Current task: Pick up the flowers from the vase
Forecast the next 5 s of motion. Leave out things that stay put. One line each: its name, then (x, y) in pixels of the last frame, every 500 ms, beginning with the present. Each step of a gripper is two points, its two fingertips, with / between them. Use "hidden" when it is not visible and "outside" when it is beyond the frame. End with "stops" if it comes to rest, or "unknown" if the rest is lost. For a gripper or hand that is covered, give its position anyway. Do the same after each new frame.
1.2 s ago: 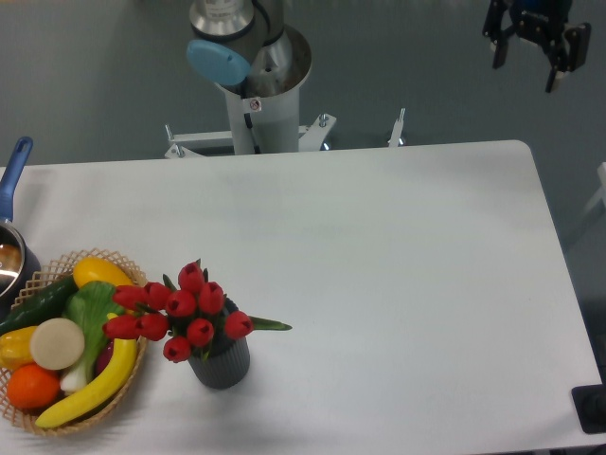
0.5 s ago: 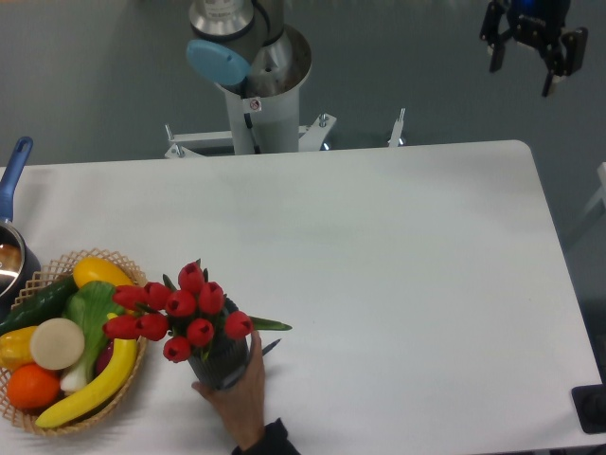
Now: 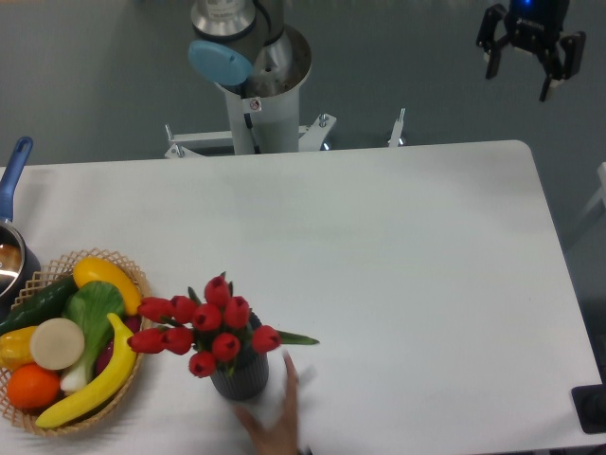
gripper: (541, 98)/(491, 78) (528, 110)/(474, 92) (504, 138)/(446, 122) (459, 205)/(400, 185) (391, 270)/(338, 239) (337, 290)/(288, 251) (305, 306)/(260, 263) (283, 325)/(242, 279) (268, 340)/(230, 291) (256, 347)/(221, 298) (242, 350)/(210, 300)

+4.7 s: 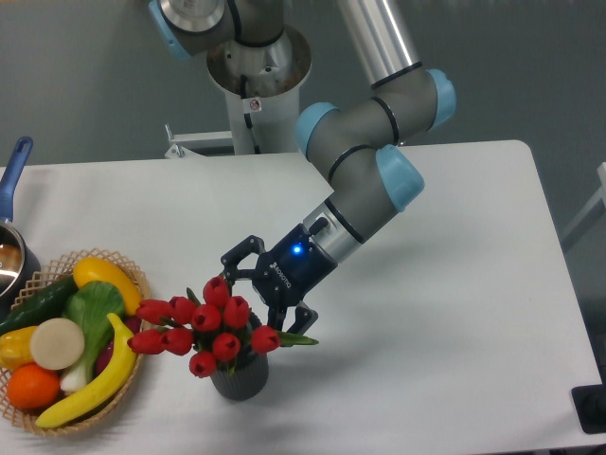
bunch of red tulips: (212, 327) (212, 327) (212, 327) (209, 327) (210, 320) (210, 312) (207, 299) (202, 282) (222, 262) (348, 231) (495, 203)
gripper: (247, 349)/(214, 299) (240, 354)/(209, 306) (232, 355)/(207, 316) (226, 350)/(209, 323) (228, 348)/(212, 322) (233, 339)/(213, 313) (226, 327)/(204, 299) (222, 317)/(195, 288) (219, 301)/(190, 272) (349, 272)/(314, 249) (541, 214)/(501, 200)

